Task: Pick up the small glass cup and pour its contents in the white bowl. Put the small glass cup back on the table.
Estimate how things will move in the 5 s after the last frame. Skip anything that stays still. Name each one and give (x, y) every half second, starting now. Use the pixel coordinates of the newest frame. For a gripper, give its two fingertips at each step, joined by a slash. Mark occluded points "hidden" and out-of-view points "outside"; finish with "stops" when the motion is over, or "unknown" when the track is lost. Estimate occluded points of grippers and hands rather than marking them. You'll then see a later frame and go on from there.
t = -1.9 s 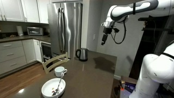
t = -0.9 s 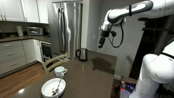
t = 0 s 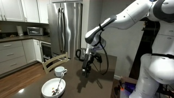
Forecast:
gripper: (87, 78)/(84, 76) (85, 89)/(82, 85) (86, 89)/(83, 85) (88, 92)/(81, 87) (84, 93)/(75, 86) outside/(72, 91) outside/(71, 92) outside outside outside outside

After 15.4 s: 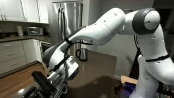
small clear glass cup: (29, 97) (31, 97) (32, 94) (36, 90) (39, 87) (44, 85) (51, 85) (53, 85) stops
gripper: outside outside outside outside/(29, 89) (39, 95)/(36, 84) (43, 93)/(40, 83) (50, 93)/(47, 83) (54, 91)/(51, 82) (55, 88)/(50, 79) (55, 87)/(50, 78) (56, 86)/(51, 79)

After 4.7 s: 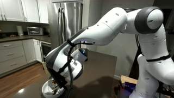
gripper: (56, 87)/(50, 79) (57, 85)/(51, 78) (57, 85)/(51, 78) (57, 85)/(51, 78) (57, 87)/(50, 81) (58, 85)/(51, 79) (58, 83)/(52, 77) (57, 83)/(50, 76) (56, 79)/(49, 72) (55, 78)/(48, 73) (55, 78)/(47, 73)

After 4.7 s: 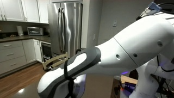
small clear glass cup: hidden hidden hidden hidden hidden hidden (54, 72) (53, 71) (52, 70) (51, 69) (50, 68)
gripper: (55, 79)/(47, 73) (56, 78)/(47, 73) (56, 78)/(48, 73) (56, 78)/(48, 73) (57, 78)/(49, 73) (59, 75)/(51, 70) (59, 72)/(51, 68) (59, 71)/(51, 67) (59, 70)/(51, 66) (57, 68)/(49, 64) (56, 66)/(48, 61)

